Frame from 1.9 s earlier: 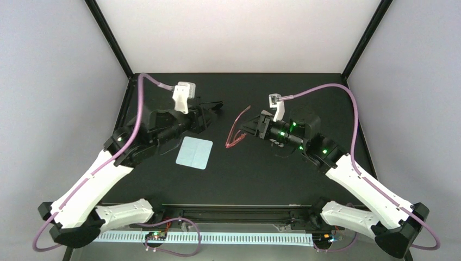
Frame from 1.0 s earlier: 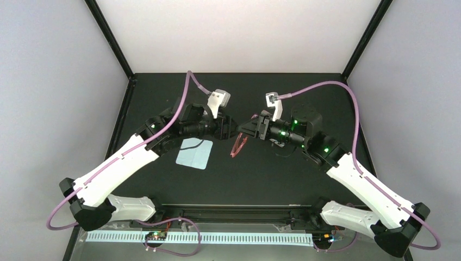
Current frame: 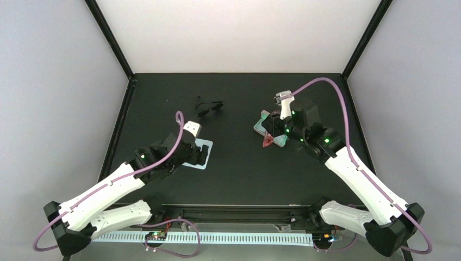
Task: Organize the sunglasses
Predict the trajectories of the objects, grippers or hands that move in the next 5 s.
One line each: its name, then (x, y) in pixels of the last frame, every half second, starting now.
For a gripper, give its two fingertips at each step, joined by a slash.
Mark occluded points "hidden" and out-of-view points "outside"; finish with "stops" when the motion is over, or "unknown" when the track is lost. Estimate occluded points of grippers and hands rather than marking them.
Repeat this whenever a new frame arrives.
left gripper: (204, 164)/(208, 146) (200, 169)/(205, 153) (198, 172)/(203, 155) (197, 172)/(203, 156) (196, 173)/(202, 156) (196, 173)/(202, 156) (195, 172)/(201, 156) (194, 171)/(199, 154) (200, 170)/(206, 154) (229, 159)/(234, 144) (251, 152)/(256, 138)
right gripper: (263, 128)/(265, 123) (264, 133)/(261, 126) (266, 134)/(259, 128) (266, 136)/(257, 130) (264, 137)/(255, 130) (263, 136)/(253, 129) (261, 135)/(251, 127) (258, 132)/(249, 122) (265, 121)/(259, 106) (288, 121)/(281, 108) (302, 124)/(295, 111)

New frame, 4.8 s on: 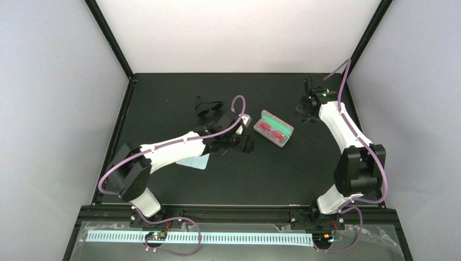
left gripper: (248, 152)/(253, 138) (258, 153)/(263, 139) (261, 151)/(266, 138) (263, 149)/(269, 136) (266, 146)/(271, 133) (267, 145)/(272, 133) (268, 145)/(272, 133) (268, 145)/(272, 133) (267, 146)/(272, 133) (257, 149)/(262, 135) (243, 146)/(249, 133)
right gripper: (303, 122)/(296, 110) (300, 127)/(294, 115) (300, 128)/(293, 116) (295, 126)/(289, 114) (291, 123)/(285, 113) (288, 124)/(282, 115) (284, 126)/(279, 117) (282, 131)/(277, 121) (281, 135)/(276, 125) (285, 136)/(280, 125) (294, 136)/(286, 122)

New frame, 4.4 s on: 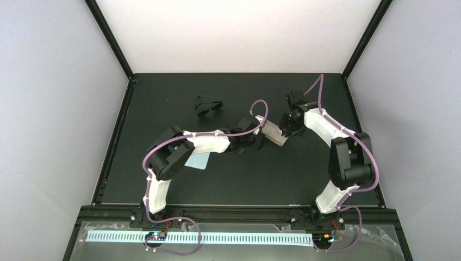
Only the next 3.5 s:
left gripper: (259, 149)/(264, 136) (245, 147)/(251, 133) (228, 143)/(233, 129) (210, 139)/(212, 123) (180, 129)/(177, 111) (172, 122)/(167, 104) (175, 126)/(170, 108) (177, 127)/(171, 110)
right gripper: (284, 136)/(279, 125) (292, 136)/(286, 122) (293, 134)/(291, 118) (289, 130)/(295, 113) (293, 118)/(300, 102) (301, 115)/(309, 98) (302, 123)/(311, 110) (299, 124)/(307, 110)

